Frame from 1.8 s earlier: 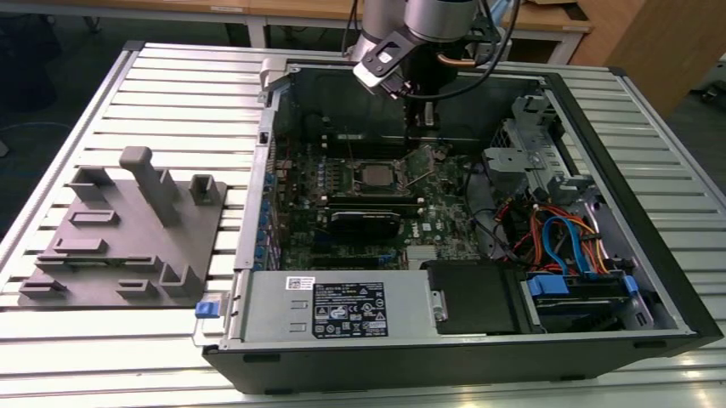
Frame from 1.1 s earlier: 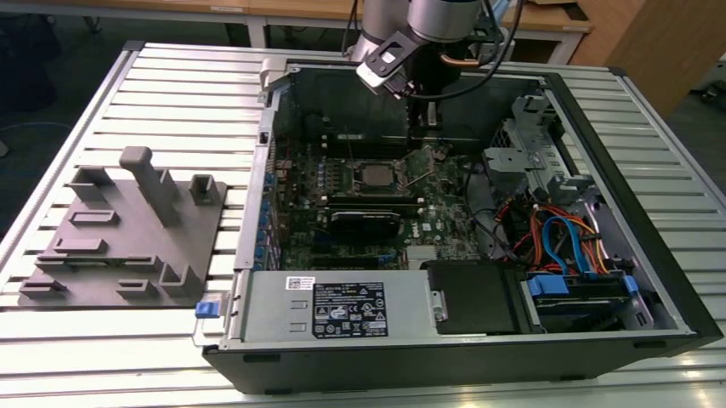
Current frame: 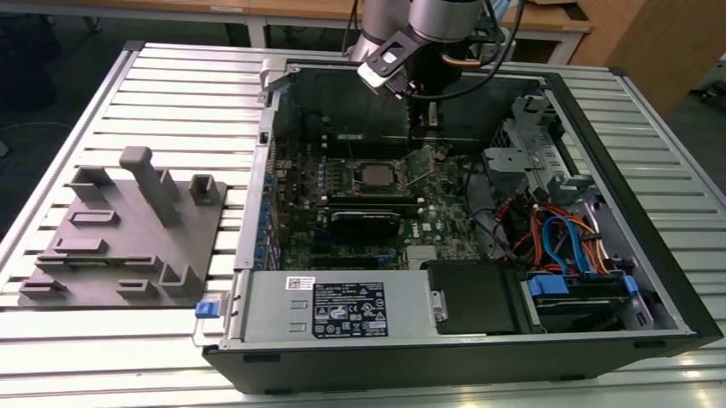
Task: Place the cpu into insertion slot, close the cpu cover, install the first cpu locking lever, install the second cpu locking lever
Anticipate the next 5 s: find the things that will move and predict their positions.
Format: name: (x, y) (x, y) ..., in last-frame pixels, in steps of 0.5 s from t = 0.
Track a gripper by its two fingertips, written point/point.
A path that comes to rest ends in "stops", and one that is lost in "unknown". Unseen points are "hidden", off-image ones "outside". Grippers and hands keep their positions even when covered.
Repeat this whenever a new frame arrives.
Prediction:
gripper: (411, 155)/(411, 154) (411, 155)/(411, 154) (412, 155)/(412, 154) (414, 155)/(414, 154) (415, 155)/(415, 154) (416, 155)/(416, 154) (417, 155)/(417, 154) (420, 155)/(420, 155) (423, 155)/(423, 155) stops

